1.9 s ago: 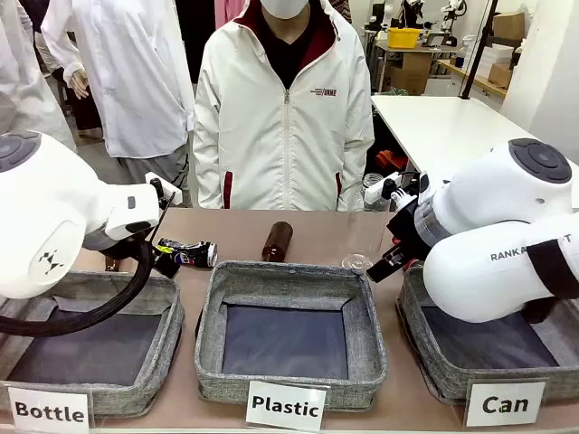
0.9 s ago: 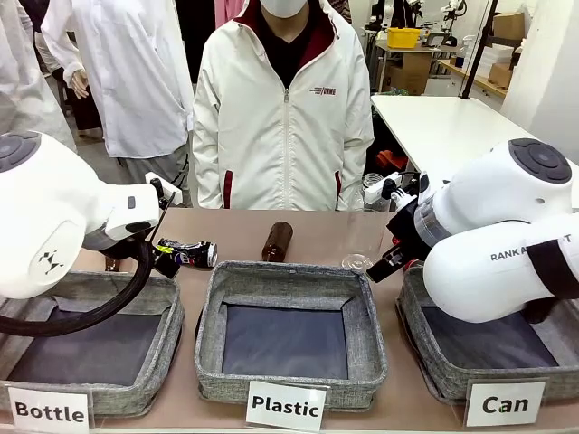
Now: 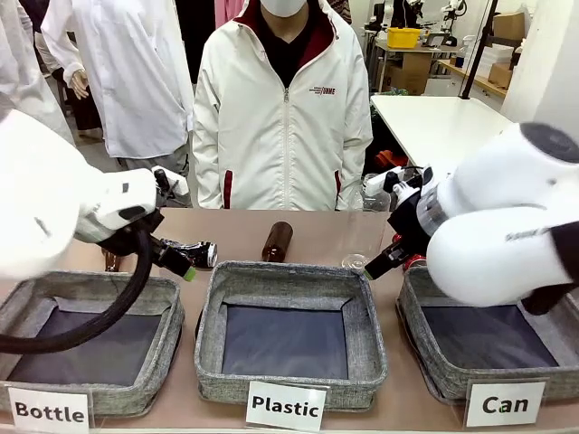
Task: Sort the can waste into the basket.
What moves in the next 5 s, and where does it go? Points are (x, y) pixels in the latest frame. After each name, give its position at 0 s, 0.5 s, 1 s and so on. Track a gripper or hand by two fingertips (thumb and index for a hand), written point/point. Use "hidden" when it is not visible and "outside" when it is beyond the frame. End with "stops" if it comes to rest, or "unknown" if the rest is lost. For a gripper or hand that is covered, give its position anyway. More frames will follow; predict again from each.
small water bottle with blue cap: hidden (461, 231) (461, 231) (461, 231) (461, 231) (461, 231) (462, 236) (470, 165) (353, 61) (299, 255) (283, 334)
hand on the right: outside outside outside outside (377, 179)/(384, 192) (427, 208)/(457, 215) (444, 241)/(476, 246) (450, 175)/(474, 188) (336, 76)/(358, 72) (280, 249)/(313, 267) (272, 298)/(276, 317)
robot's left gripper: (191, 276)/(161, 259) (87, 237)/(86, 244) outside outside outside stops
robot's right gripper: (398, 252)/(366, 272) (439, 236)/(419, 231) outside outside outside outside outside outside outside outside/(552, 226) (512, 236)/(468, 227)

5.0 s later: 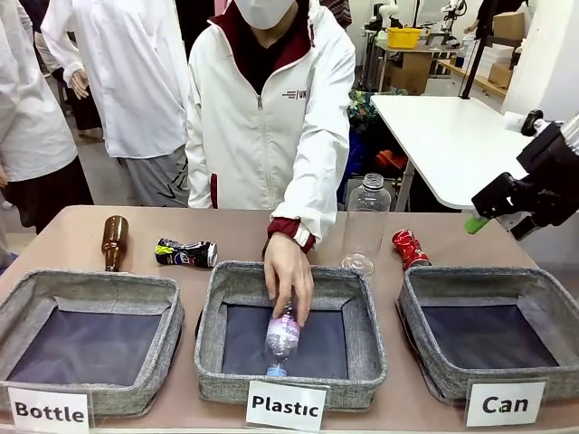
large clear plastic bottle: (365, 225) (365, 225) (365, 225) (365, 225) (365, 225) (365, 225) (365, 225) (365, 225) (365, 225) (365, 226) (354, 234)
crushed red can: (411, 251) (411, 251) (411, 251) (411, 251) (411, 251) (413, 251) (447, 252) (503, 254) (548, 278) (530, 311) (516, 333)
hand on the right: (272, 298)/(276, 317) (295, 233)/(299, 247) outside outside outside outside outside outside (346, 219)/(385, 237) (343, 232)/(380, 249) (335, 245)/(368, 263)
robot's right gripper: (512, 236)/(468, 227) (485, 235)/(445, 228) (443, 238)/(406, 233) (430, 255)/(394, 250) (411, 261)/(403, 260) (410, 262)/(409, 262) (429, 249)/(419, 247) (479, 229)/(471, 227) (546, 291)/(547, 297) (536, 267)/(553, 294) (534, 271)/(553, 300)

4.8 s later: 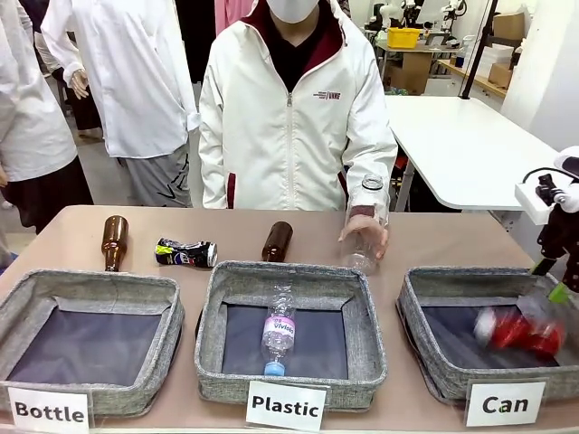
small water bottle with blue cap: (279, 331) (279, 331) (279, 331) (262, 333) (238, 335) stops
large clear plastic bottle: (365, 227) (336, 245) (306, 266) (288, 308) (292, 334) stops
crushed red can: (519, 332) (511, 336) (504, 339) stops
hand on the left: outside outside outside outside outside outside outside outside (231, 208)/(226, 214) (250, 211)/(255, 222) (280, 233)/(286, 249)
hand on the right: (340, 240)/(377, 257) (327, 254)/(355, 272) (313, 272)/(330, 292) (306, 282)/(312, 304) (315, 237)/(320, 250) outside outside outside outside outside outside
robot's left gripper: outside outside outside outside outside outside outside outside (61, 186)/(43, 197) (81, 196)/(57, 201) (142, 205)/(107, 208)
robot's right gripper: (536, 274)/(550, 296) (526, 267)/(548, 302) (546, 254)/(565, 252) (551, 222)/(577, 176) (544, 226)/(567, 183) (547, 229)/(570, 186) stops

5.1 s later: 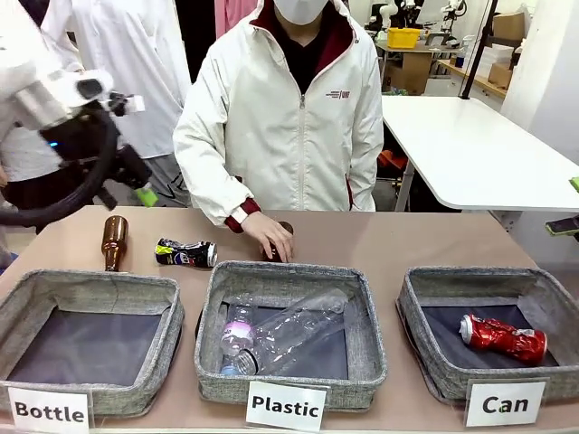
brown glass bottle: (276, 246) (208, 266) (141, 287) (99, 308) (95, 331) (89, 351) (74, 362) (64, 369) stops
brown glass bottle: (114, 243) hidden hidden hidden hidden (114, 243) (114, 243) (114, 243) (114, 243) (114, 243) (108, 225)
hand on the left: (286, 238)/(292, 256) (223, 258)/(216, 280) (159, 277)/(139, 303) (139, 270)/(115, 294) (182, 220)/(170, 236) (221, 175)/(218, 184) (229, 158)/(228, 170) (216, 162)/(212, 174) (151, 222)/(132, 228) (131, 248)/(102, 251) (123, 234)/(91, 236)
robot's left gripper: (153, 204)/(118, 207) (153, 183)/(120, 192) outside outside outside outside outside (113, 200)/(80, 202) (124, 203)/(91, 204) outside outside

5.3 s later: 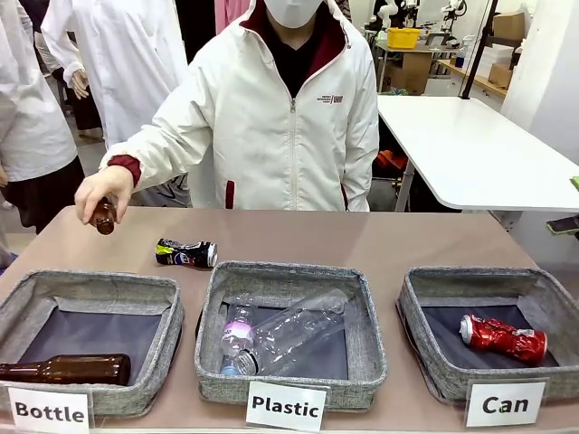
brown glass bottle: (104, 212) (106, 288) (108, 320) stops
hand on the left: (119, 222)/(85, 222) (125, 283)/(111, 307) (137, 284)/(129, 308) (176, 226)/(169, 239) outside outside outside outside outside outside outside
robot's left gripper: outside outside outside outside outside (73, 161)/(48, 176) (169, 171)/(135, 175) (169, 208)/(136, 204) (171, 209)/(138, 205) (193, 223)/(177, 205) (198, 236)/(200, 208)

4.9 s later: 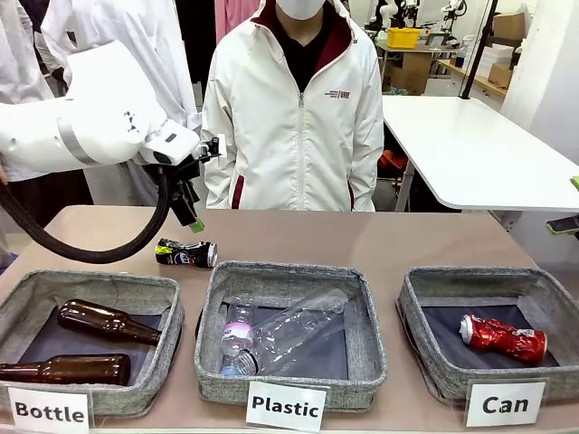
crushed black Pepsi can: (186, 253) (186, 253) (187, 253) (188, 252) (190, 245) (182, 231) (165, 208) (124, 240) (103, 264) (106, 259) (326, 259)
robot's left gripper: (200, 233)/(199, 205) (188, 252)/(193, 227) (185, 272)/(193, 249) (187, 270)/(193, 254) (190, 265)/(194, 253) (191, 258)/(191, 257) (180, 234)/(180, 234) (143, 265)/(143, 265) (102, 286)/(102, 286) (129, 296)/(129, 296) (358, 286)/(358, 286)
robot's right gripper: (549, 228)/(572, 185) (549, 228)/(572, 185) (548, 228)/(572, 185) (548, 228)/(572, 185) (548, 228)/(572, 185) (548, 228)/(572, 185) (549, 228)/(572, 185) (549, 228)/(572, 185) (549, 228)/(572, 185) (549, 228)/(572, 185) outside

